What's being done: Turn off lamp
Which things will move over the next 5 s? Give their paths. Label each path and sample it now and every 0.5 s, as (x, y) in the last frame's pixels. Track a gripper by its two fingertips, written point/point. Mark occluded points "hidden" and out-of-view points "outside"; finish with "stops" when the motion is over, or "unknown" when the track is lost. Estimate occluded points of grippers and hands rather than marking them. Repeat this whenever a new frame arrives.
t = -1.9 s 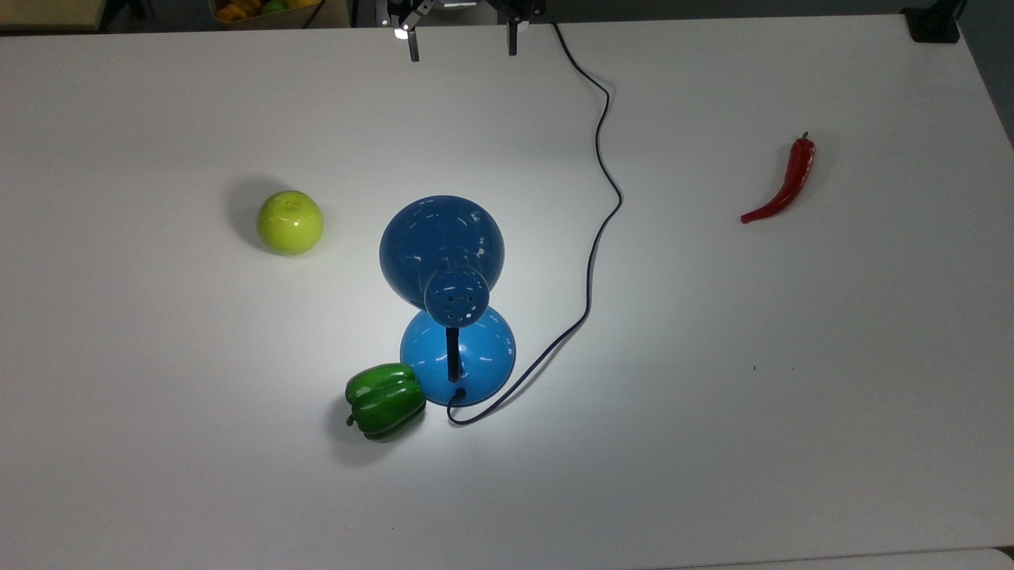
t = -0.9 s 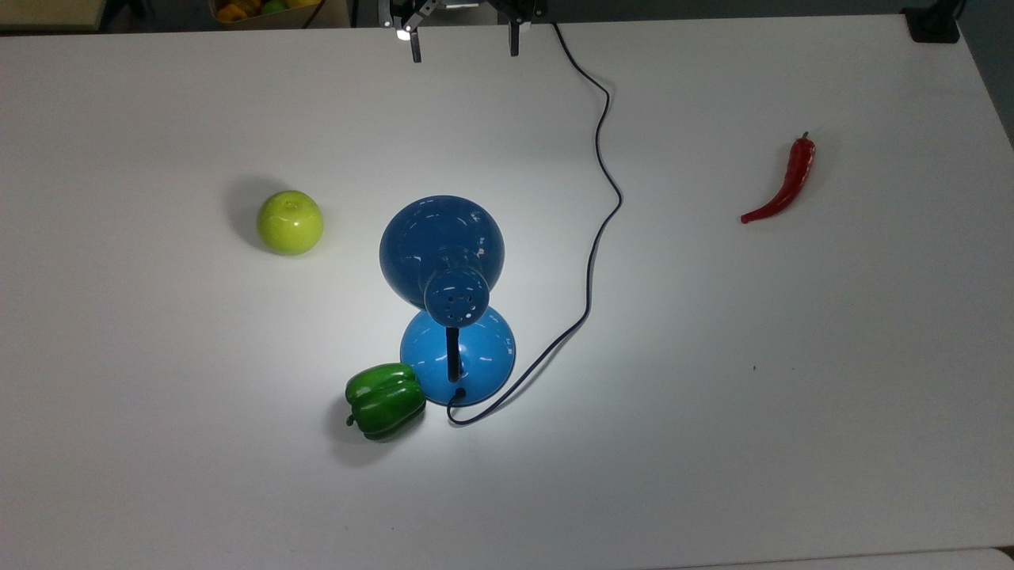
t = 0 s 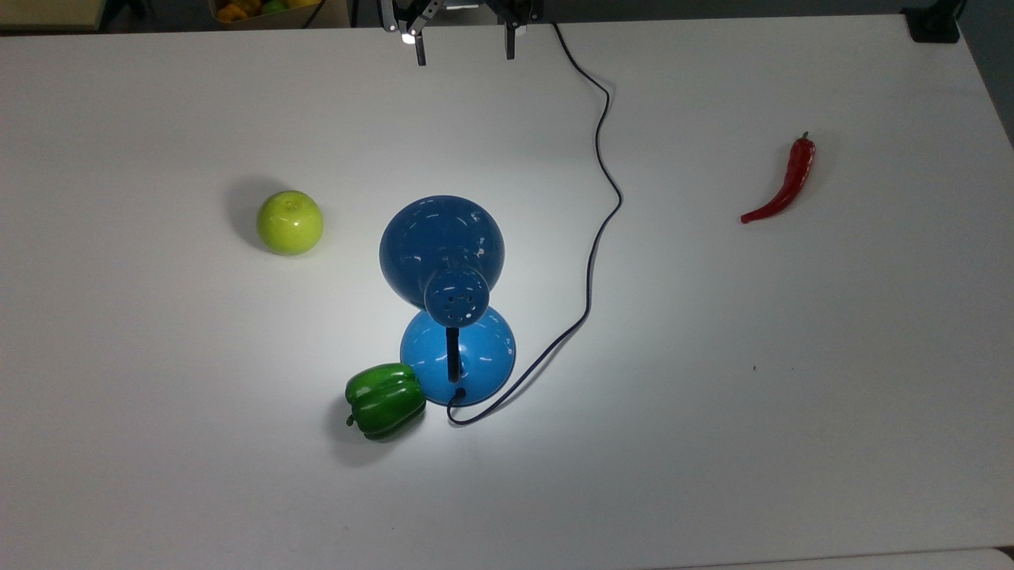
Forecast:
black two-finger gripper: (421, 63)/(510, 59) (440, 70)/(493, 65) (457, 71)/(477, 70) (472, 75)/(484, 74) (482, 86)/(490, 86) (483, 105)/(491, 105) (479, 129)/(487, 129) (473, 167)/(481, 167) (469, 211)/(477, 211) (458, 243)/(466, 243) (450, 264)/(458, 264)

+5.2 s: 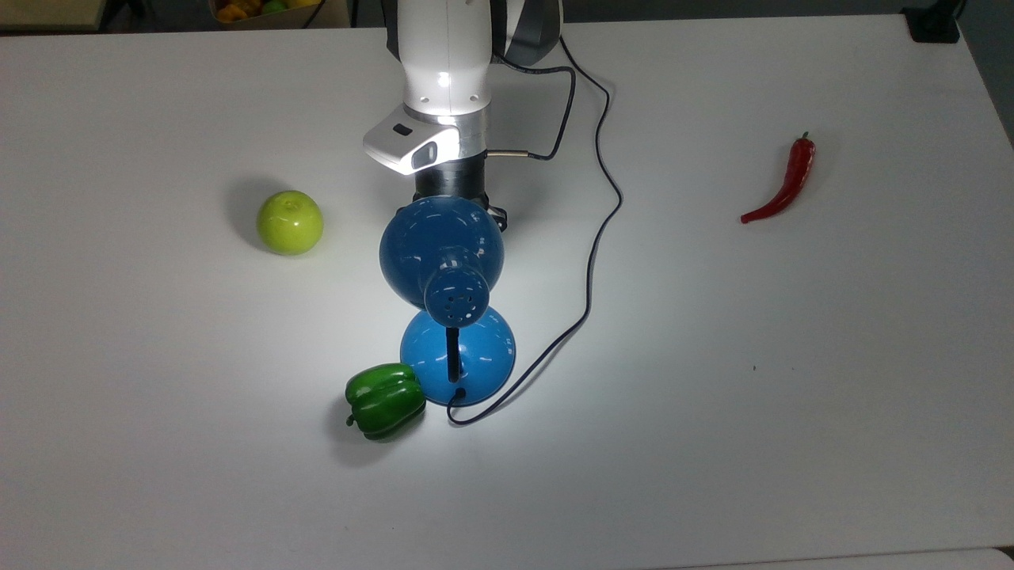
black two-finger gripper: (448, 269)/(456, 269) (447, 279)/(455, 279) (448, 287)/(456, 287) (450, 293)/(458, 293) (451, 298)/(459, 298) (450, 298)/(458, 298) (450, 298)/(458, 298) (449, 299)/(456, 299) (438, 282)/(446, 282) (425, 220)/(434, 221) (404, 123)/(471, 130)

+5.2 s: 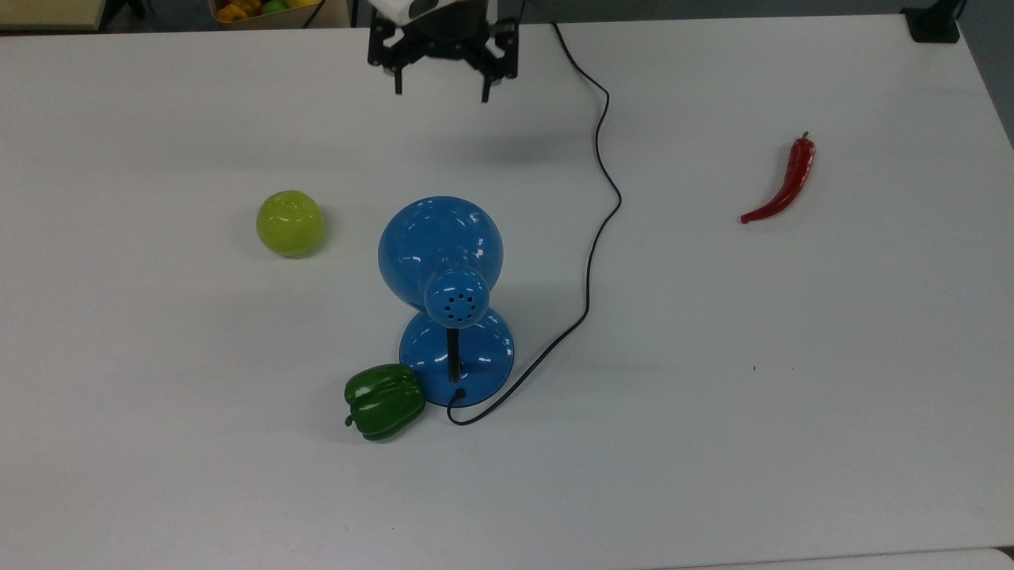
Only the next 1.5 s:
black two-finger gripper: (398, 93)/(485, 101) (422, 38)/(517, 39) (407, 25)/(506, 19) (383, 27)/(483, 16)

